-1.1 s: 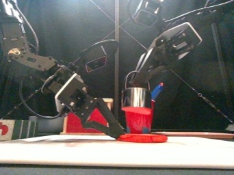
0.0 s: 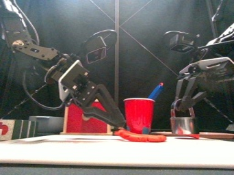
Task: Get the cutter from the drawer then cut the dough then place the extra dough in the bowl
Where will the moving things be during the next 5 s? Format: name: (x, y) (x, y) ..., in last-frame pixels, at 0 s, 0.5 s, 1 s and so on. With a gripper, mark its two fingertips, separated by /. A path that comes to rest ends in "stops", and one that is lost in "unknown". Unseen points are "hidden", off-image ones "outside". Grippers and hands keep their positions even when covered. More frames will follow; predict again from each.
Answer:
red dough ring: (140, 137) (140, 138) (140, 138) (140, 138) (140, 138) (131, 122) (106, 81) (75, 75) (50, 96) (51, 103) (51, 107)
left gripper: (121, 129)/(125, 125) (124, 122)/(130, 117) (127, 133)/(131, 129) (126, 135)/(132, 134) (126, 136)/(131, 135) (119, 120)/(123, 118) (99, 74)/(103, 72) (73, 65)/(76, 63) (51, 86)/(55, 84) (52, 93)/(56, 91) (53, 93)/(59, 89)
right gripper: (175, 108)/(180, 110) (168, 98)/(172, 100) (165, 95)/(169, 96) (165, 95)/(169, 97) (165, 95)/(169, 97) (163, 93)/(167, 95) (156, 87)/(160, 89) (153, 85)/(157, 87) (152, 85)/(155, 87) stops

